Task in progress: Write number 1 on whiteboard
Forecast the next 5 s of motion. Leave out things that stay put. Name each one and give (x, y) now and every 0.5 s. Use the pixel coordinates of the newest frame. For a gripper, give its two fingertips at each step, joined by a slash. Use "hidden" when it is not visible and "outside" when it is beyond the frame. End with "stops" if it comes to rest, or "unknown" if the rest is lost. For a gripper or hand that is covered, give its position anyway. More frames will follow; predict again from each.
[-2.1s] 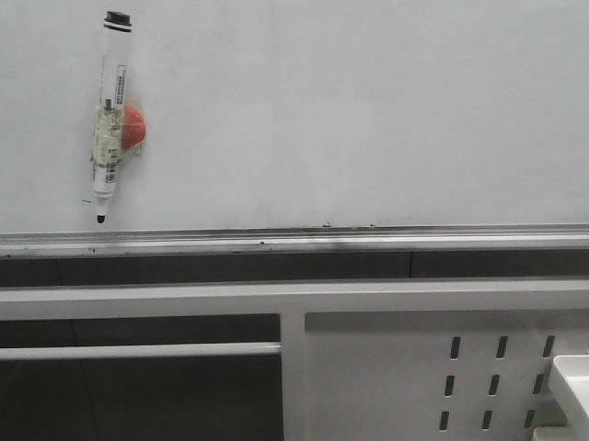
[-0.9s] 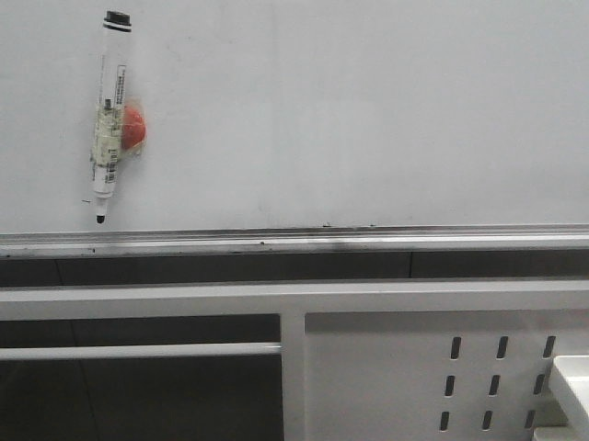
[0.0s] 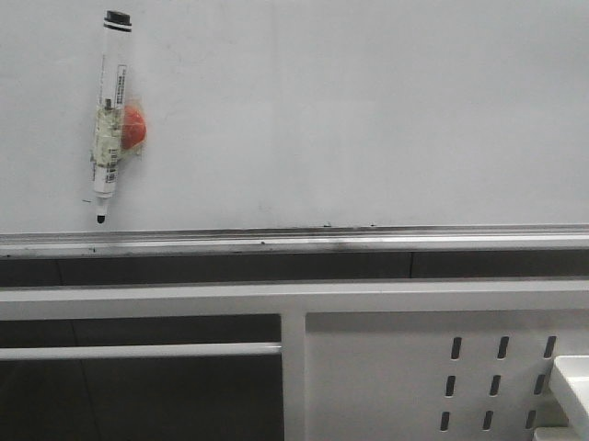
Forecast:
white marker with taped red magnet: (111, 118) (111, 118) (111, 118) (111, 118) (111, 118) (118, 118) (161, 123) (234, 128) (258, 111) (258, 108) (267, 88)
left gripper: outside outside (41, 139)/(4, 125) (91, 149)/(42, 130) (121, 180)/(72, 161) (142, 208)/(99, 191) (170, 215)/(139, 198) (224, 235)/(196, 202) (222, 201)/(202, 163) (222, 190)/(205, 153) (221, 174)/(201, 126)
right gripper: outside outside outside outside outside outside outside outside (338, 66)/(388, 47) (263, 67)/(302, 52) (260, 93)/(285, 79)

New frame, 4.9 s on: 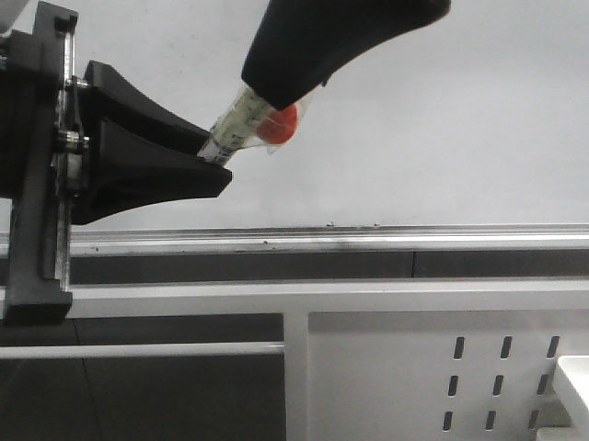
white marker with taped red magnet: (260, 100) (296, 37) (398, 5) (453, 0) (407, 0) (373, 0) (385, 17) (375, 67) (352, 142) (357, 137) (333, 98)
left gripper: (227, 182)/(210, 143) (196, 145)/(167, 59) outside outside outside outside outside outside outside (64, 134)/(39, 49) (128, 141)/(102, 65)
right gripper: (260, 93)/(285, 79) outside outside outside outside outside outside (394, 54)/(407, 54) (372, 129)/(387, 124) (381, 110)/(396, 106) (352, 63)/(366, 60)

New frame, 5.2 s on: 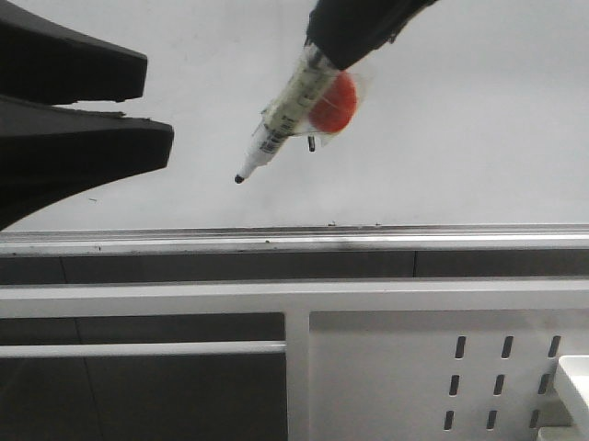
white marker with taped red magnet: (310, 87) (260, 100) (260, 99) (254, 97) (247, 88) (222, 73) (121, 101) (60, 162) (79, 155) (98, 114) (110, 104)
left gripper: (170, 145)/(144, 76) (205, 167)/(179, 103) (232, 166)/(206, 108) (235, 160)/(213, 117) (232, 152)/(213, 120) (212, 141)/(189, 113) (120, 171)/(91, 151) (64, 223)/(34, 208) (84, 210)/(55, 198) (108, 169)/(80, 159) (124, 160)/(96, 150)
right gripper: (324, 52)/(339, 51) (267, 72)/(284, 64) (267, 71)/(284, 64) (260, 65)/(278, 58) (240, 48)/(276, 35) (219, 27)/(281, 7) outside outside outside outside outside

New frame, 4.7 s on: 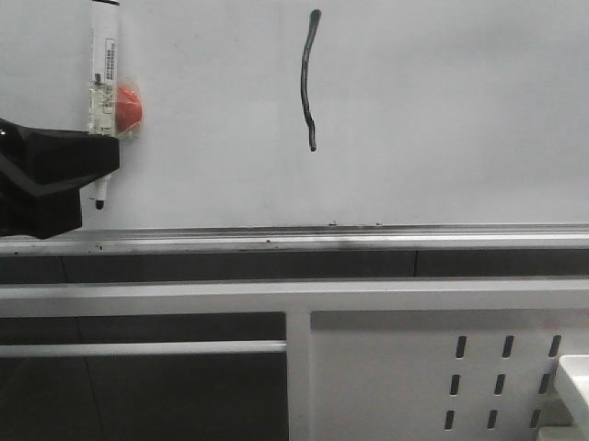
white marker with taped red magnet: (106, 97) (112, 108) (114, 111) stops
left gripper: (118, 152)/(90, 143) (128, 164)/(99, 154) (132, 166)/(103, 156) (148, 158)/(105, 145) (108, 169)/(67, 153) outside outside outside outside outside outside

